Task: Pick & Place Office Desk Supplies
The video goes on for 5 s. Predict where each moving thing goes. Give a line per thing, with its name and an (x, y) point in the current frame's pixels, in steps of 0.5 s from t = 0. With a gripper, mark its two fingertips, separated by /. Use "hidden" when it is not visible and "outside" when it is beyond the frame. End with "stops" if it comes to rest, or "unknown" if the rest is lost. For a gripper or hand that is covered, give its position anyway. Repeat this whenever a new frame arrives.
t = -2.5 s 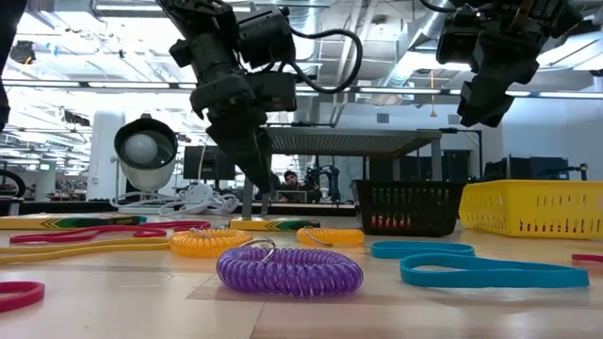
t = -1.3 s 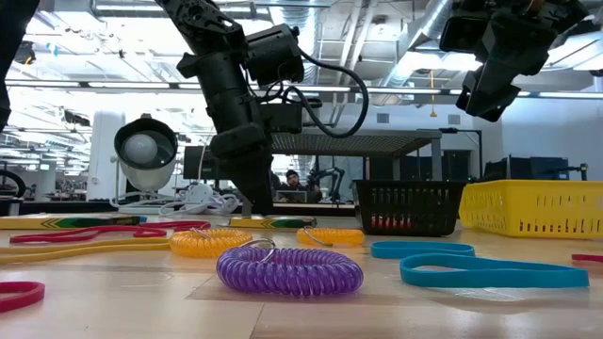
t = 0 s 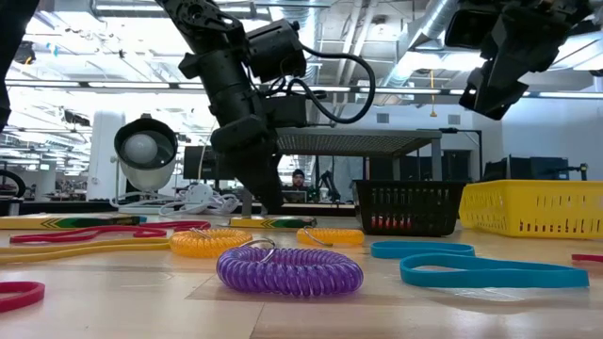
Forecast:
yellow and green crayon box: (274, 223) (274, 223) (275, 223) (276, 222) (270, 217) (242, 169) (141, 76) hidden hidden hidden hidden
robot's left gripper: (280, 204)/(274, 209) (277, 212)/(270, 219) (277, 224)/(272, 228) (283, 222)/(276, 228) (281, 220)/(275, 227) (271, 160)/(268, 155) (154, 92)/(140, 56) outside outside outside outside
robot's right gripper: (492, 92)/(481, 111) (487, 88)/(477, 108) (484, 85)/(474, 106) (485, 86)/(474, 106) (483, 84)/(473, 105) (483, 84)/(473, 105) (457, 79)/(450, 99) (427, 51)/(423, 74) (431, 25)/(425, 51) (432, 24)/(426, 50) (431, 24)/(426, 45)

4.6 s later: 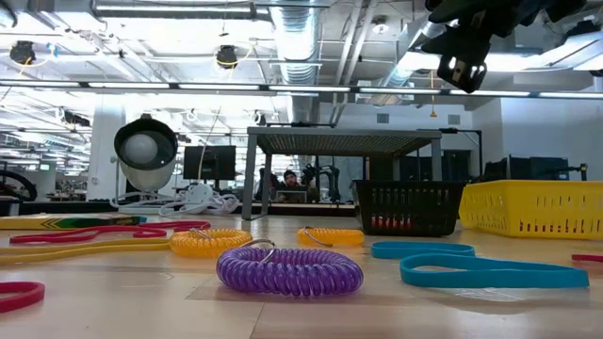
robot's left gripper: outside outside outside outside outside outside outside (96, 138)/(64, 95) (157, 166)/(147, 153) (182, 189)/(182, 188) (181, 217)/(178, 223)
robot's right gripper: (432, 24)/(426, 50) (432, 23)/(427, 45) (436, 19)/(430, 42) (437, 20)/(430, 42) (439, 18)/(432, 40) (444, 14)/(436, 37) (444, 13)/(436, 36) (444, 14)/(435, 36) (449, 25)/(440, 46) (449, 30)/(439, 50) (450, 31)/(439, 50)

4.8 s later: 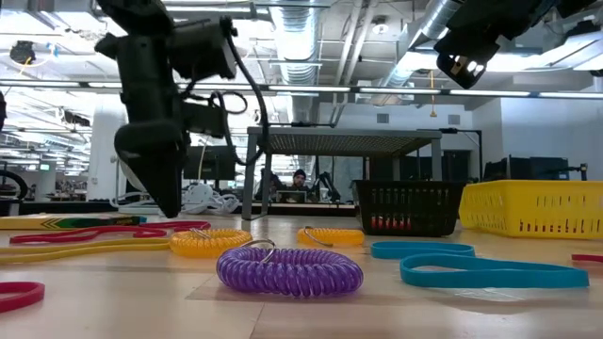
red rubber band: (174, 226) (176, 223) (178, 224) (215, 169) (251, 114) (287, 59) (296, 60) (304, 61) (338, 68) (389, 79) (484, 111)
robot's left gripper: (178, 212)/(175, 217) (185, 221)/(181, 227) (185, 217)/(185, 217) (243, 115)/(243, 115) (284, 55)/(284, 55) (288, 49)/(288, 49) (288, 48)/(288, 48) (288, 48)/(288, 48) (288, 48)/(288, 48) (284, 59)/(285, 51) (241, 118)/(242, 99)
robot's right gripper: (450, 31)/(439, 51) (450, 31)/(439, 50) (439, 38)/(431, 56) (405, 9)/(396, 25) (365, 19)/(358, 51) (316, 33)/(315, 59) (296, 35)/(296, 51) (298, 46)/(298, 46) (332, 37)/(332, 37) (384, 49)/(384, 49) (477, 97)/(477, 97)

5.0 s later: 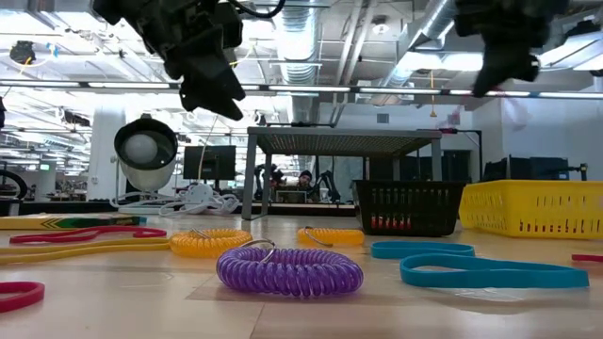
red rubber band: (484, 111) (512, 120) (545, 154) hidden hidden hidden hidden hidden hidden hidden hidden
robot's left gripper: (241, 118)/(242, 99) (243, 116)/(245, 96) (243, 115)/(245, 96) (246, 113)/(248, 93) (249, 110)/(251, 90) (249, 111)/(251, 91) (249, 110)/(250, 90) (248, 107)/(247, 87) stops
robot's right gripper: (477, 97)/(477, 97) (503, 109)/(503, 109) (520, 142)/(520, 142) (517, 167)/(519, 169) (509, 169)/(521, 179) (560, 12)/(546, 53) outside outside outside outside outside

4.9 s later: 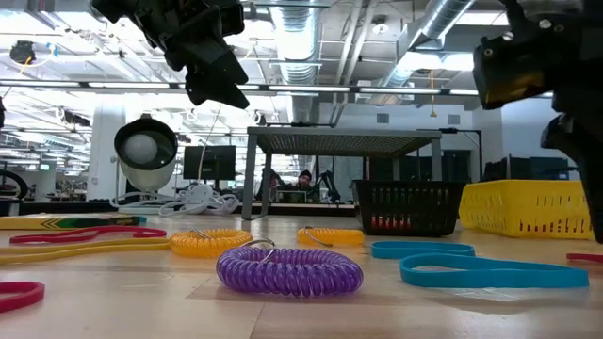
red rubber band: (588, 257) (590, 254) (593, 251) (588, 251) (581, 253) (573, 257) (568, 259) (568, 256) (565, 244) (562, 231) (561, 141)
robot's left gripper: (247, 105)/(245, 83) (247, 105)/(245, 83) (244, 102)/(241, 79) (241, 99)/(236, 74) (241, 99)/(236, 74) (241, 99)/(236, 74) (240, 98)/(234, 72) (238, 96)/(230, 69) stops
robot's right gripper: outside outside outside outside (588, 255)/(587, 255) (554, 147)/(554, 147) (591, 174)/(576, 187) (586, 279)/(577, 268) (581, 294)/(580, 292) (563, 230)/(563, 230) (520, 107)/(520, 107)

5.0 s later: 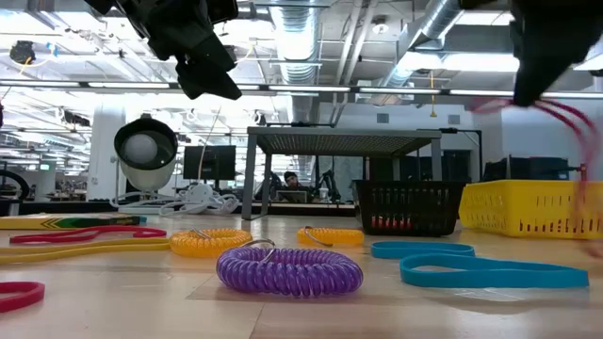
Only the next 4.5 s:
red rubber band: (561, 141) (552, 132) (542, 131) (528, 160) (523, 177) (524, 184) (521, 174) (511, 169) (536, 181) (531, 172)
robot's left gripper: (238, 95)/(230, 69) (238, 95)/(230, 69) (237, 91)/(230, 63) (243, 53)/(234, 25) (246, 67)/(242, 43) (246, 69)/(242, 46) (245, 70)/(242, 47) (245, 71)/(241, 48) (240, 76)/(237, 54) (240, 76)/(236, 54)
robot's right gripper: (520, 107)/(520, 107) (512, 72)/(512, 72) (500, 99)/(500, 99) (509, 148)/(509, 148) (517, 180)/(517, 180) (514, 185)/(519, 192) (506, 166)/(512, 176) (504, 158)/(510, 169) (543, 184)/(550, 198) (515, 164)/(524, 185)

